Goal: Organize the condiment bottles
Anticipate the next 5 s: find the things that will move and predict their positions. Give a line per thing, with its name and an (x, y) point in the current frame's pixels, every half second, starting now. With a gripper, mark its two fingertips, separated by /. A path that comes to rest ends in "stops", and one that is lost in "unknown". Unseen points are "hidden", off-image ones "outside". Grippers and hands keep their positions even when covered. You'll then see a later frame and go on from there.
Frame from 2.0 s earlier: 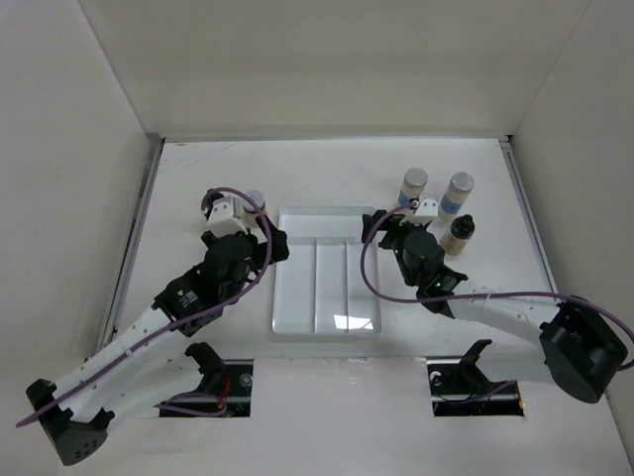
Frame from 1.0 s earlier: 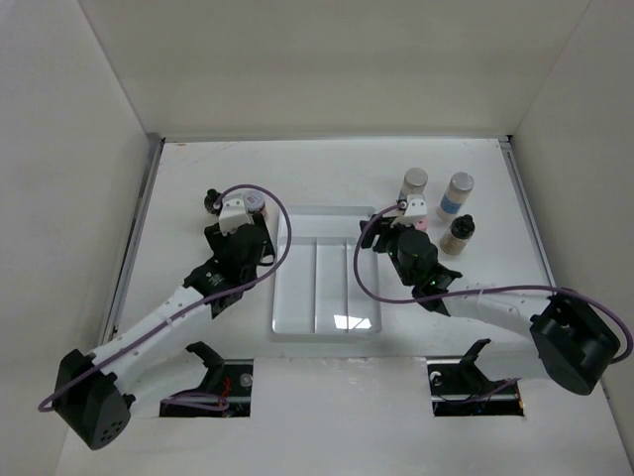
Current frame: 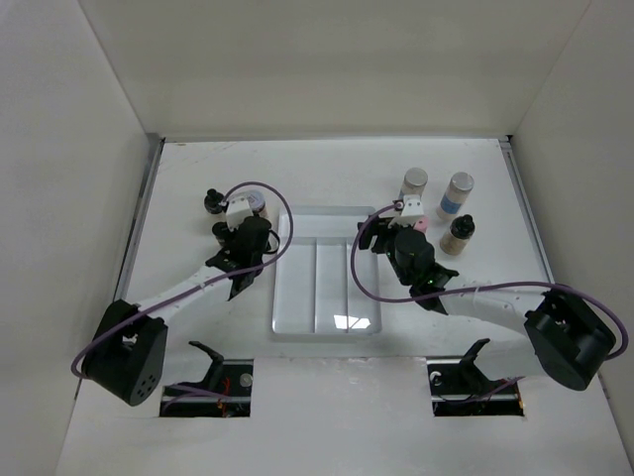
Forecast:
small dark spice bottle with black cap: (222, 236) (222, 236) (222, 236) (222, 236) (222, 236) hidden hidden hidden hidden (295, 251) (295, 251)
robot's left gripper: (242, 239)/(256, 235) (272, 190)/(286, 186) (290, 204)/(303, 202) (280, 212)/(310, 207) (215, 215)/(246, 199) (205, 241)/(230, 226) (230, 230)/(243, 223) (279, 241)/(294, 239) (280, 242)/(305, 239) (248, 217)/(279, 206) (207, 204)/(233, 189)

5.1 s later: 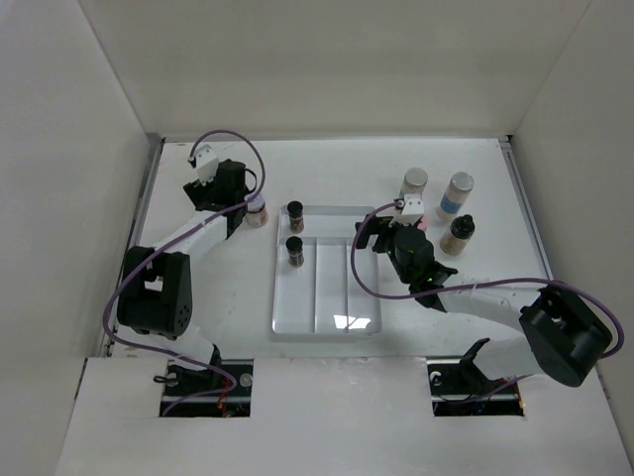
robot's left gripper: (204, 202)/(229, 187) (203, 202)/(223, 189) (201, 204)/(224, 189) (205, 216)/(224, 204) (217, 237)/(240, 227) (282, 280)/(306, 283) (280, 283)/(308, 286) (254, 260)/(287, 256) (229, 207)/(258, 193) (239, 205)/(265, 195) (229, 191)/(250, 181)

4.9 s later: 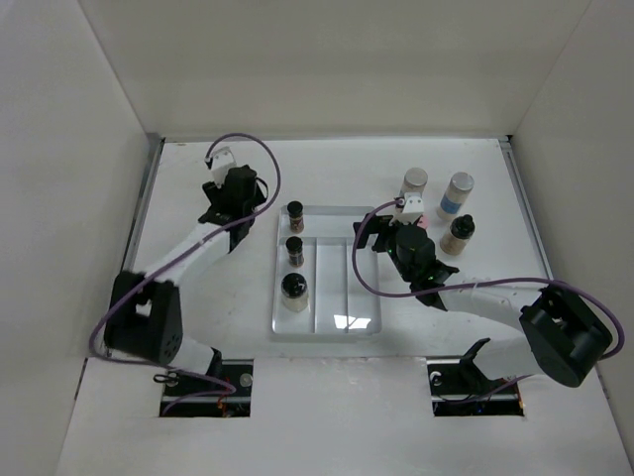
short jar with pale lid: hidden (314, 241) hidden hidden hidden (330, 313) stops
tall blue-label bottle with silver cap: (412, 189) (412, 189) (412, 189) (412, 189) (412, 189) (412, 189) (412, 189) (392, 184) (352, 196) (332, 210) (331, 210)
robot's left gripper: (230, 200)/(250, 191) (295, 219)/(320, 220) (325, 277)/(348, 287) (328, 292)/(349, 303) (321, 286)/(355, 301) (295, 224)/(336, 227) (228, 257)/(262, 244) (231, 259)/(263, 245) stops
robot's right gripper: (356, 222)/(386, 220) (379, 212)/(410, 215) (393, 208)/(421, 216) (393, 207)/(421, 215) (406, 207)/(414, 209) (398, 180)/(430, 188) (403, 179)/(435, 185) (402, 178)/(425, 180) (335, 188)/(357, 184) (316, 204)/(347, 197) (395, 158)/(415, 160)

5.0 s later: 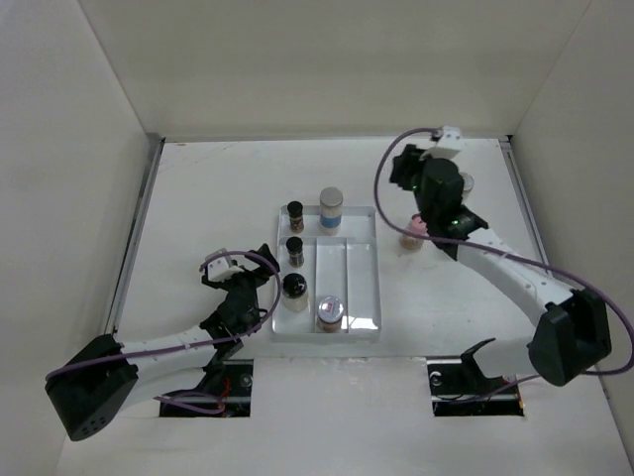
tall blue-label bottle with silver cap: (456, 195) (456, 195) (432, 191) (375, 191) (362, 206) stops
pink-capped bottle: (415, 232) (415, 232) (415, 232) (415, 232) hidden (415, 232) (415, 232) (392, 235) (367, 242) (364, 251) (364, 251)
robot's right gripper: (396, 158)/(415, 160) (449, 179)/(481, 189) (442, 175)/(465, 181) (365, 180)/(389, 179) (353, 197)/(378, 195) (386, 188)/(419, 192) (406, 215)/(433, 221) (392, 208)/(412, 210) (357, 238)/(375, 237) (364, 223)/(397, 224) (457, 210)/(489, 226)

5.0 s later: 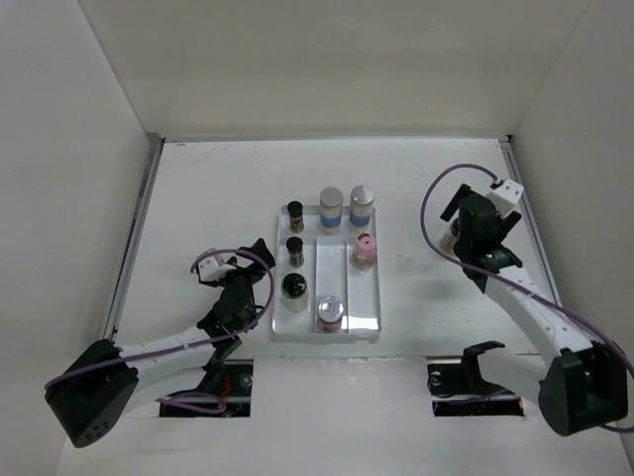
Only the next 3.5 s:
tan bottle with black cap: (457, 235) (457, 235) (425, 240) (368, 287) stops
robot's left gripper: (233, 255)/(260, 238) (234, 255)/(262, 238) (235, 255)/(263, 239) (227, 254)/(254, 237) (231, 262)/(262, 247) (224, 243)/(257, 226) stops
robot's right gripper: (459, 205)/(491, 222) (452, 221)/(477, 232) (418, 224)/(443, 229) (356, 275)/(381, 269) (349, 284)/(382, 277) (434, 189)/(458, 200) (419, 209)/(442, 223) (415, 209)/(440, 224)

